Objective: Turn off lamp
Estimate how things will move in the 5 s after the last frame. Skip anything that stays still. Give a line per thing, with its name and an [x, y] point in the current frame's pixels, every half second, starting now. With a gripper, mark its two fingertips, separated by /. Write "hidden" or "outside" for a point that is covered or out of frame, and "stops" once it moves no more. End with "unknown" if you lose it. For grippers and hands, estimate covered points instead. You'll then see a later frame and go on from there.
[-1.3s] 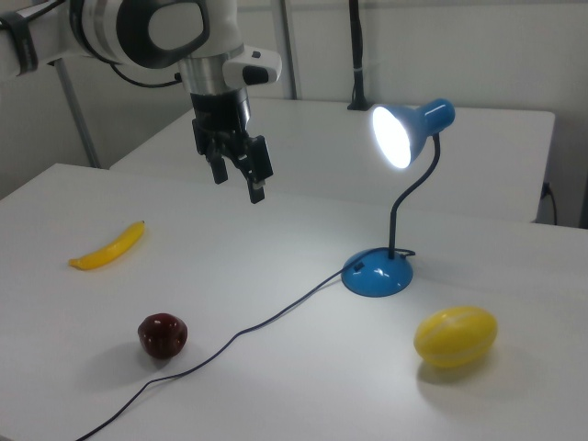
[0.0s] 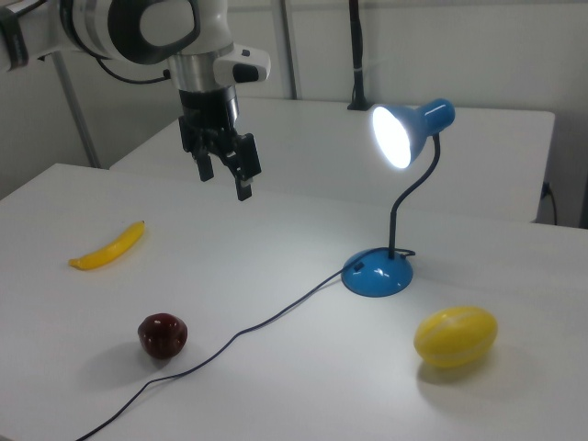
robot gripper: [207, 179]/[244, 198] [220, 181]/[241, 192] [233, 184]/[238, 187] [281, 209]/[285, 211] [325, 233]/[329, 234] [346, 246]/[350, 248] [350, 253]/[354, 255] [355, 259]/[358, 261] [358, 265]/[362, 267] stops

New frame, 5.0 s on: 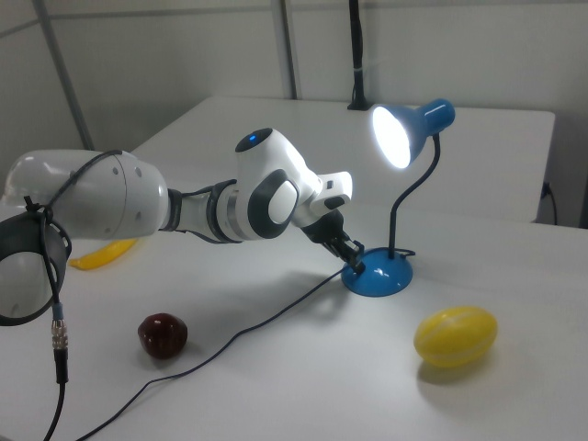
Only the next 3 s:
robot gripper: [357, 269]/[360, 271] [357, 269]/[360, 271] [351, 273]/[354, 275] [331, 276]/[336, 279] [277, 262]/[287, 267] [222, 248]/[238, 256] [175, 237]/[197, 246]

